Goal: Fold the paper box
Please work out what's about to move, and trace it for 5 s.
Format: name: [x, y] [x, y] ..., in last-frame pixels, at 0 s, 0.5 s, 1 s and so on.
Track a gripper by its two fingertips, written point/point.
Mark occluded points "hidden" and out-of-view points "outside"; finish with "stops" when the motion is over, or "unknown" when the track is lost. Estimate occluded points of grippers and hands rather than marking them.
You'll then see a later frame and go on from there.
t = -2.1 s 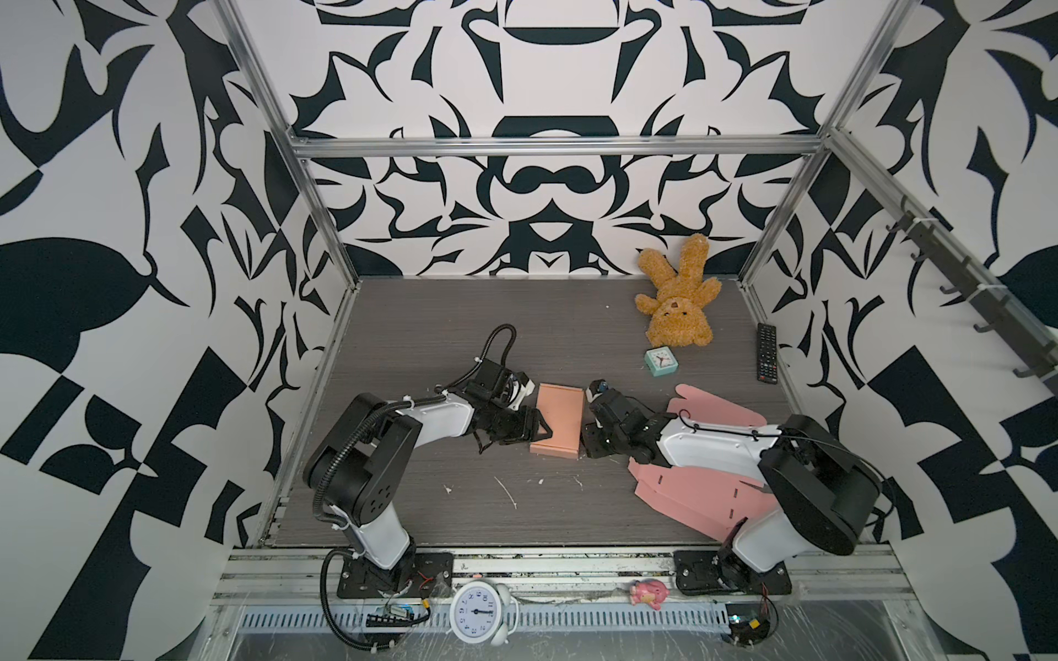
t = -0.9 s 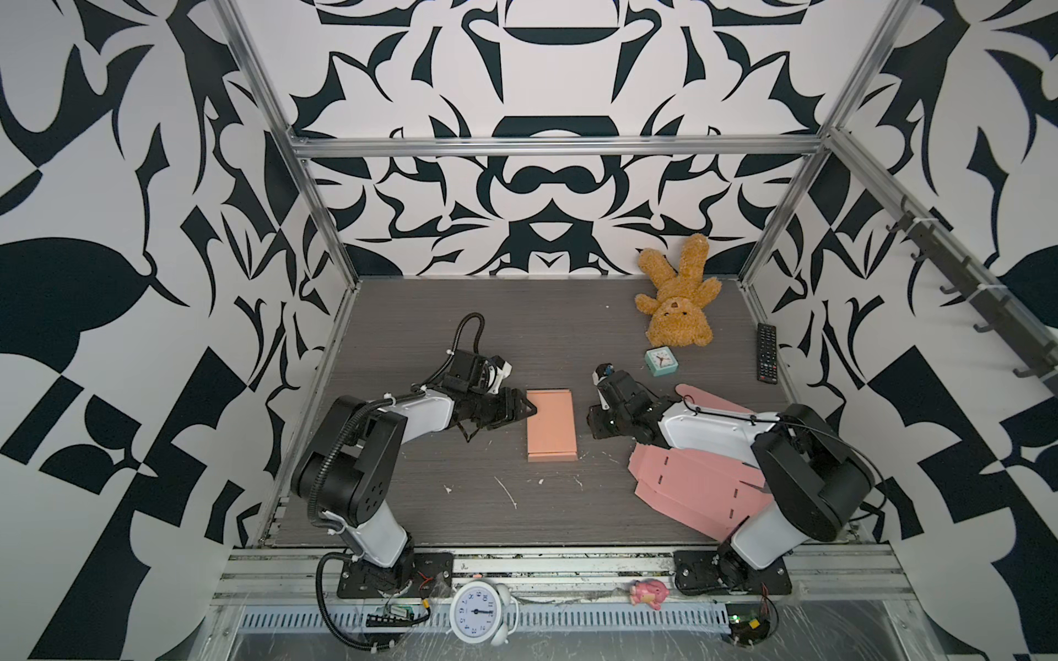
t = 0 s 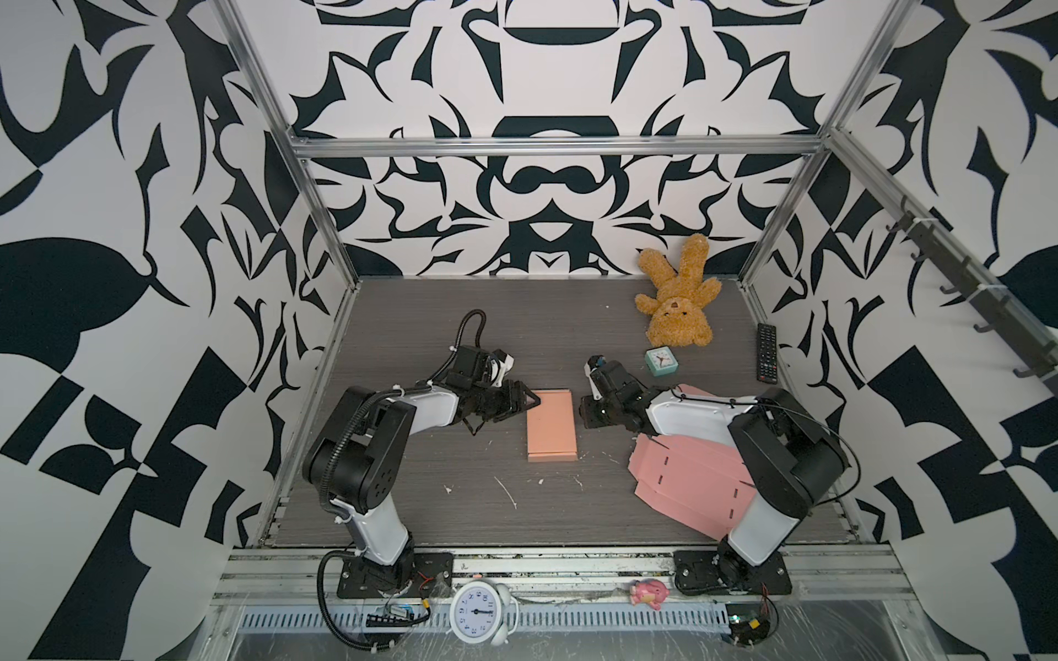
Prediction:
robot's left gripper: [524, 408]/[540, 402] [531, 407]/[547, 401] [533, 407]/[550, 401] [530, 407]/[548, 400] [524, 425]/[544, 419] [527, 436]/[547, 431] [533, 447]/[554, 442] [531, 446]/[552, 441] [505, 427]/[524, 419] [485, 426]/[507, 418] [500, 454]/[522, 448]
robot's right gripper: [580, 411]/[592, 410] [577, 411]/[589, 409] [576, 411]/[588, 410] [583, 416]/[595, 415] [589, 425]/[602, 423] [585, 444]/[598, 441] [581, 451]/[593, 448] [578, 450]/[590, 447] [549, 457]/[561, 452] [546, 442]/[562, 436] [549, 399]/[576, 392]

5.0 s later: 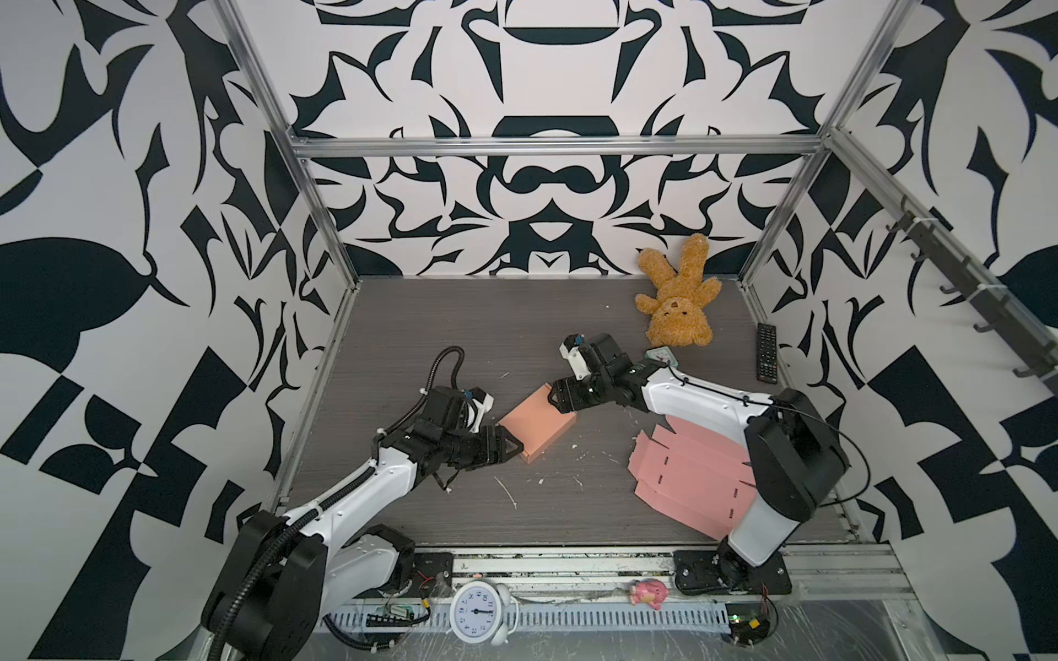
folded salmon paper box: [536, 423] [537, 421] [537, 413] [527, 395] [522, 364] [517, 337] [514, 327] stops
robot's left gripper: [500, 454]/[522, 448] [510, 454]/[529, 447] [508, 434]/[524, 427] [496, 405]/[512, 397] [493, 374]/[507, 367] [488, 345]/[501, 337] [488, 332]/[501, 324] [486, 329]/[501, 320] [481, 336]/[499, 323] [478, 348]/[497, 333] [509, 380]/[531, 370]
robot's right gripper: [549, 399]/[576, 392] [545, 403]/[568, 400] [546, 400]/[563, 398] [538, 387]/[555, 387] [531, 355]/[548, 357] [524, 330]/[540, 333] [526, 321]/[540, 326] [521, 324]/[539, 330] [520, 325]/[545, 333] [534, 335]/[562, 342] [550, 375]/[581, 377]

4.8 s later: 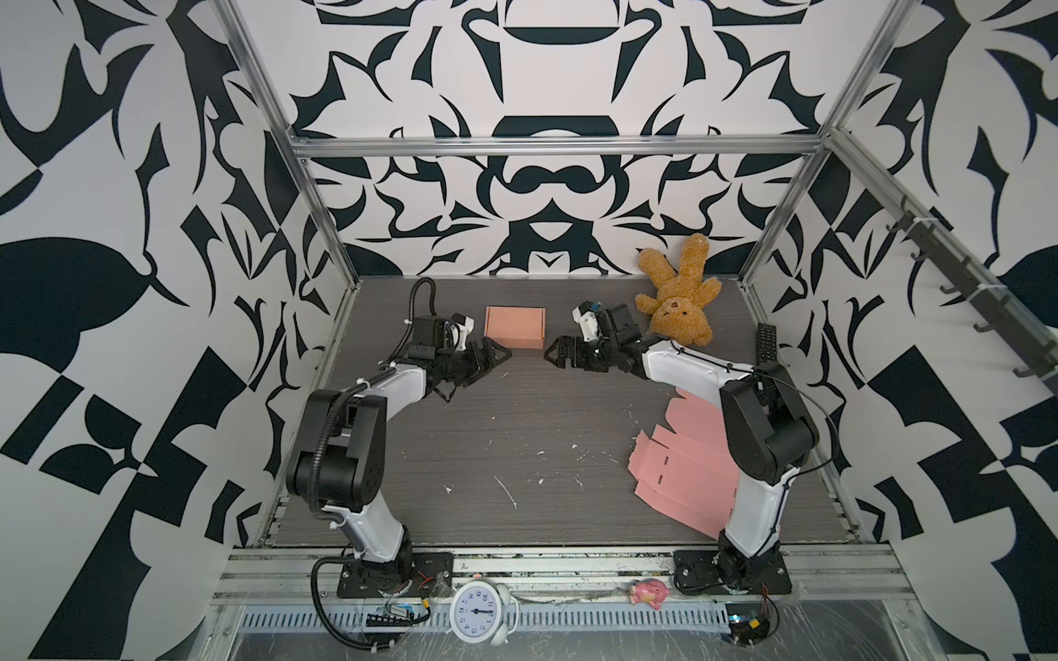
flat pink cardboard box blank: [706, 466] [706, 466] [706, 466] [706, 466] [706, 466] [706, 466] [705, 466] [693, 465] [662, 459] [632, 450] [602, 441]
robot's left gripper: [492, 368]/[512, 354] [535, 410]/[559, 403] [581, 438]/[601, 437] [620, 441]/[638, 440] [632, 449]/[646, 448] [637, 448]/[645, 448] [638, 447]/[642, 447] [630, 448]/[632, 448] [592, 442]/[593, 442] [541, 443]/[542, 443] [529, 453]/[537, 450]
robot's right gripper: [545, 356]/[574, 359] [564, 390]/[595, 389] [611, 414]/[644, 413] [641, 411]/[677, 415] [648, 414]/[686, 418] [652, 415]/[691, 419] [653, 415]/[693, 419] [653, 415]/[693, 419] [649, 413]/[687, 417] [641, 412]/[680, 416] [630, 418]/[668, 422]

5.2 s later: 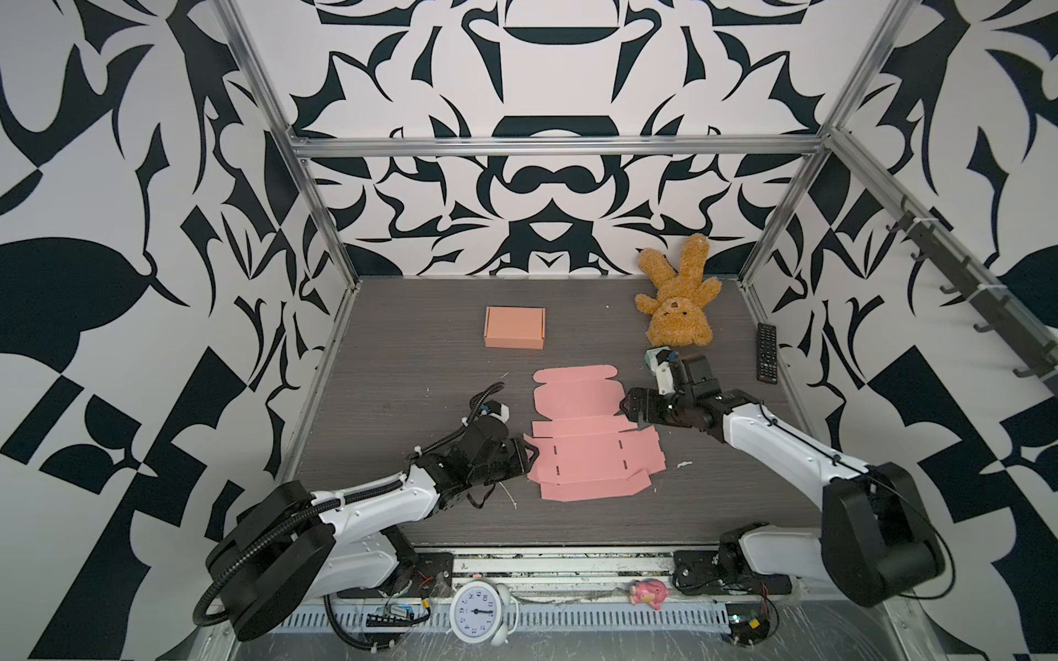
flat pink cardboard box blank: [590, 438] [582, 438] [574, 439] [565, 440] [561, 445] [559, 448] stops
robot's left gripper: [526, 455]/[538, 451] [512, 441]/[535, 434] [497, 436]/[519, 427] [488, 434]/[509, 424] [484, 439]/[505, 429] [486, 443]/[508, 435] [498, 437]/[519, 431] [508, 435]/[529, 430] [505, 423]/[526, 419] stops
robot's right gripper: [621, 406]/[658, 410] [602, 392]/[634, 396] [572, 385]/[603, 386] [532, 382]/[562, 379] [509, 391]/[539, 385] [528, 376]/[560, 368] [594, 427]/[631, 420] [607, 464]/[643, 460] [604, 457]/[638, 455] [598, 446]/[631, 445] [580, 427]/[611, 425]

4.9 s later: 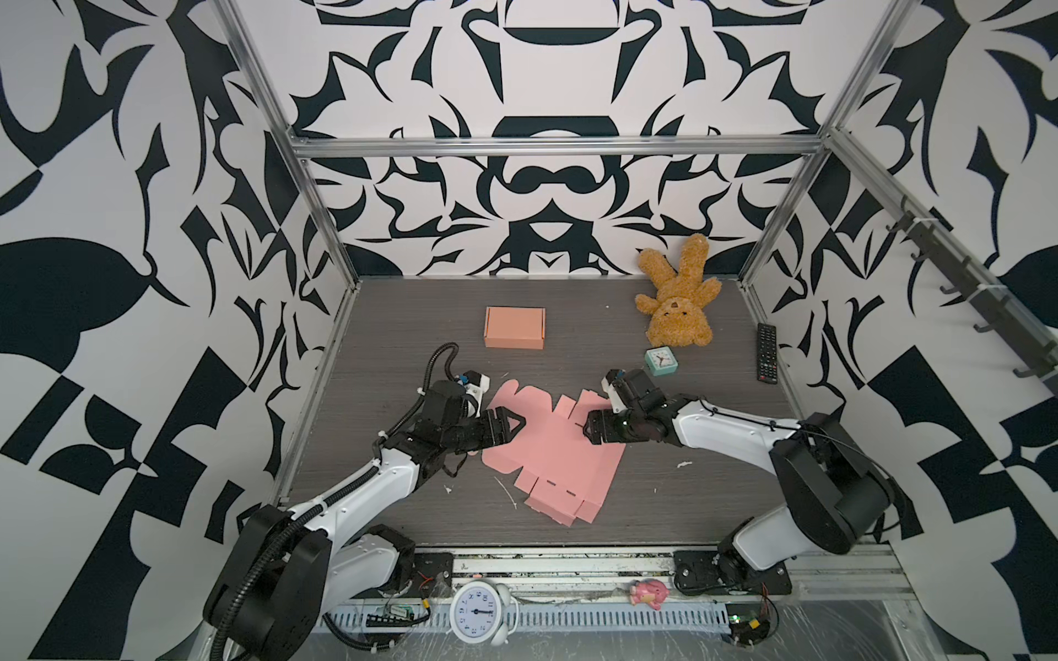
flat pink cardboard box blank: [557, 448] [539, 452] [536, 454] [536, 454] [536, 454] [536, 454] [536, 453] [536, 453] [542, 448] [550, 442] [555, 438]
robot's left gripper: [503, 427]/[525, 422] [503, 428]/[524, 422] [499, 433]/[521, 427] [505, 445]/[524, 443] [523, 456]/[535, 456] stops
robot's right gripper: [584, 432]/[616, 430] [558, 408]/[587, 406] [562, 399]/[595, 394] [584, 422]/[620, 417] [587, 442]/[620, 441] [581, 441]/[609, 441] [580, 442]/[599, 443] [584, 446]/[595, 448] [587, 443]/[591, 444] [599, 431]/[600, 431] [601, 425]/[606, 427]

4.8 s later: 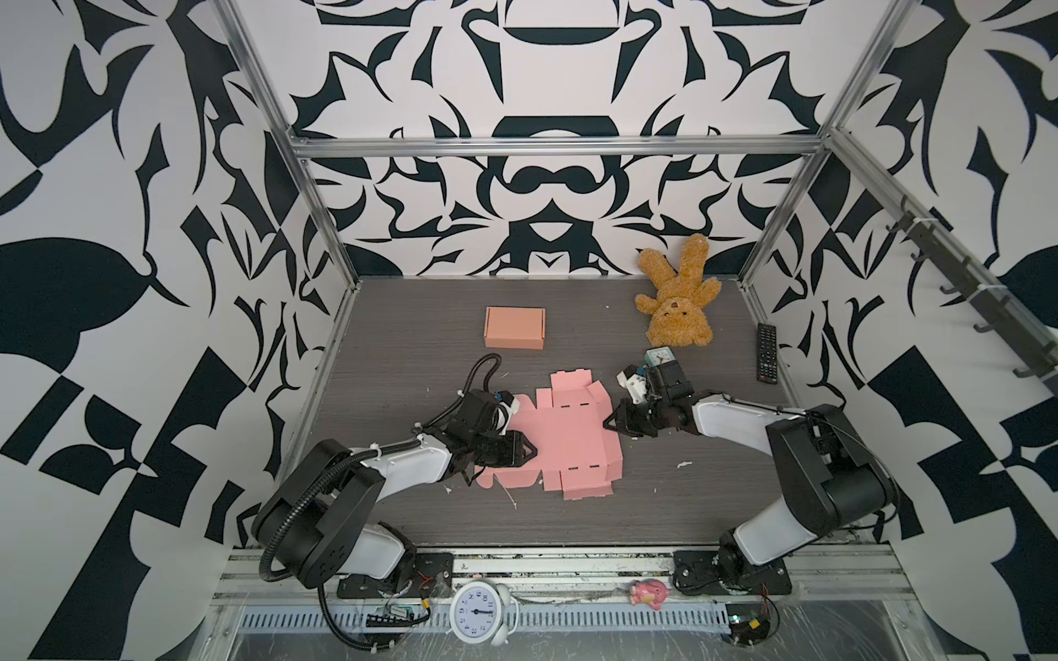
flat pink cardboard box blank: [555, 438] [554, 438] [555, 441] [556, 447] [553, 453] [552, 454] [552, 454] [555, 457] stops
robot's left gripper: [525, 453]/[536, 452] [527, 452]/[537, 452] [527, 451]/[538, 450] [562, 414]/[564, 413] [574, 399]/[575, 399] [586, 388]/[586, 388] [591, 397]/[591, 397] [594, 416]/[595, 416] [557, 415]/[563, 414] [539, 410]/[558, 408] [547, 415]/[562, 414]
robot's right gripper: [604, 425]/[606, 426] [603, 433]/[609, 435] [606, 433]/[607, 434] [609, 436]/[610, 436] [608, 442]/[608, 442] [607, 444]/[608, 444] [608, 444]/[608, 444] [610, 445]/[610, 446] stops

